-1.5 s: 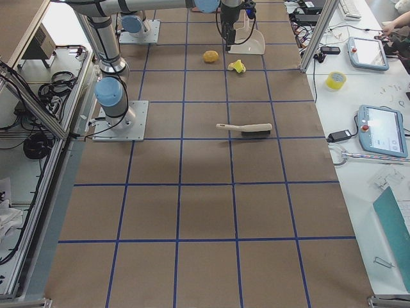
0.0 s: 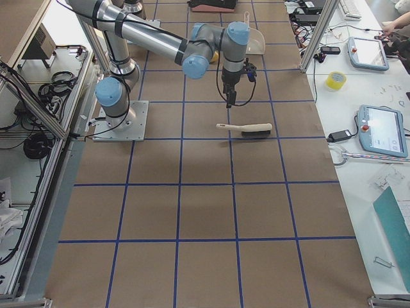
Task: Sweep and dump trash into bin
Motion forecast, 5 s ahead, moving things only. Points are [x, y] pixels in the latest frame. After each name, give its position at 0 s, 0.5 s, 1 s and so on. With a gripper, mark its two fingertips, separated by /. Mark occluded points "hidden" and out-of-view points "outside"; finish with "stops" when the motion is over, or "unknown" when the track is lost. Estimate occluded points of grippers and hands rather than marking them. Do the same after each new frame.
beige hand brush with black bristles: [248, 129] [248, 129] [248, 129] [248, 129] [248, 129] [248, 128] [252, 118] [255, 108] [259, 97] [252, 78] [246, 68]
robot's left gripper: outside/[221, 3] [241, 9]/[230, 13] [251, 17]/[238, 19] [252, 23]/[239, 24] [251, 23]/[238, 25] [250, 23]/[241, 25] [248, 24]/[244, 24] stops
robot's right gripper: [225, 90]/[228, 104] [227, 111]/[230, 124] [228, 119]/[232, 131] [230, 121]/[233, 134] [229, 123]/[232, 134] [229, 127]/[230, 131] [231, 125]/[231, 129] [237, 114]/[237, 118] [240, 91]/[240, 95] [235, 67]/[235, 71] [227, 59]/[226, 62]

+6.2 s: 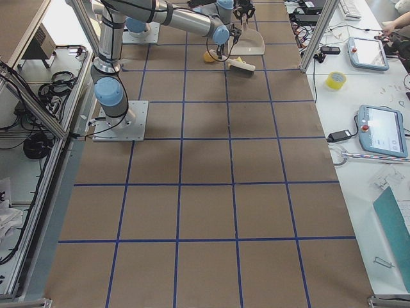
beige hand brush with black bristles: [234, 64] [237, 58] [239, 52] [240, 49] [240, 48] [240, 47] [226, 52] [215, 56] [210, 59] [208, 56] [210, 49]
beige dustpan: [246, 40] [246, 40] [246, 40] [246, 40] [246, 39] [246, 39] [232, 38] [220, 38] [214, 39] stops
yellow sponge scrap: [237, 63] [238, 56] [240, 50] [240, 46] [241, 44] [241, 42] [226, 41] [215, 40] [208, 42] stops
orange potato-like lump: [211, 56] [211, 56] [211, 56] [211, 56] [211, 56] [211, 56] [211, 56] [211, 56] [211, 56] [213, 52] [218, 44]
robot's left gripper: [246, 25]/[242, 26] [246, 25]/[242, 25] [246, 25]/[242, 25] [246, 25]/[242, 25] [246, 25]/[242, 25] [247, 24]/[242, 25] [241, 21]/[236, 22] [224, 22]/[219, 22] [215, 24]/[210, 24] stops
robot's right gripper: [221, 56]/[219, 59] [224, 51]/[223, 55] [224, 46]/[223, 49] [226, 38]/[225, 42] [225, 34]/[224, 38] [224, 38]/[223, 41] [216, 39]/[215, 42] [198, 48]/[197, 50] [192, 54]/[191, 57] [193, 50]/[192, 53] [194, 40]/[193, 44]

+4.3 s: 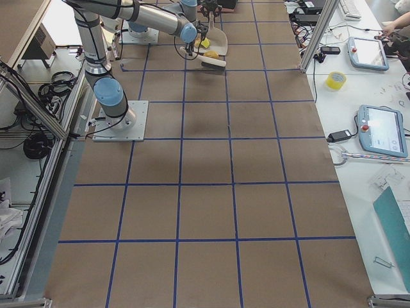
beige hand brush with black bristles: [207, 60] [209, 50] [212, 48] [215, 46] [229, 55] [244, 66] [257, 107] [256, 115] [255, 119] [253, 123] [251, 125]
beige dustpan: [209, 40] [212, 40] [213, 40] [213, 40] [221, 30] [229, 19] [229, 5] hidden hidden hidden hidden
yellow sponge scrap: [204, 43] [207, 41] [208, 41] [208, 41] hidden hidden [223, 3] hidden hidden hidden hidden
orange potato-like lump: [211, 56] [217, 45] [219, 44] [221, 44] hidden hidden [239, 4] hidden hidden hidden hidden
robot's left gripper: [214, 24]/[210, 24] [216, 25]/[211, 25] [216, 26]/[211, 26] [216, 26]/[212, 26] [224, 17]/[219, 18] outside/[226, 0] outside outside outside outside outside
robot's right gripper: [192, 53]/[191, 56] [194, 43]/[193, 46] [195, 37]/[194, 41] [202, 39]/[201, 42] [216, 46]/[216, 50] [231, 72]/[231, 76] [239, 106]/[239, 110] [238, 116]/[238, 120] [233, 119]/[234, 123] stops

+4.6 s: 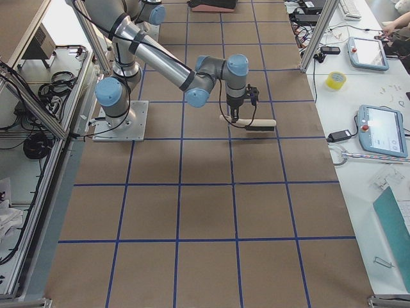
beige hand brush with black bristles: [252, 123] [250, 126] [248, 128] [247, 128] [245, 129] stops
beige dustpan: hidden hidden hidden hidden hidden [251, 4] [249, 16] [246, 29] [245, 35] stops
robot's left gripper: outside outside outside outside outside outside [249, 13]/[244, 14] [248, 20]/[243, 21] [248, 22]/[243, 22] [247, 23]/[243, 23] [251, 18]/[239, 20]
robot's right gripper: [233, 119]/[234, 123] [232, 121]/[233, 126] [230, 123]/[231, 127] [229, 123]/[229, 127] [228, 123]/[228, 128] [229, 119]/[229, 131] [236, 110]/[237, 123] [242, 83]/[244, 98] [239, 61]/[241, 73] [229, 45]/[232, 57] [222, 37]/[225, 49]

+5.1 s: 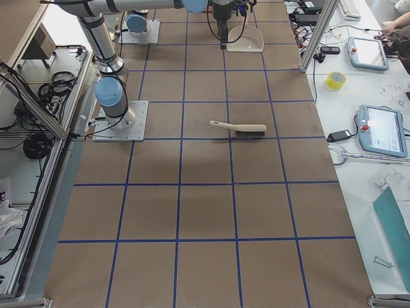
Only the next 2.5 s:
robot's left gripper: [251, 16]/[238, 19] [237, 5]/[225, 9] outside/[211, 0] outside outside outside

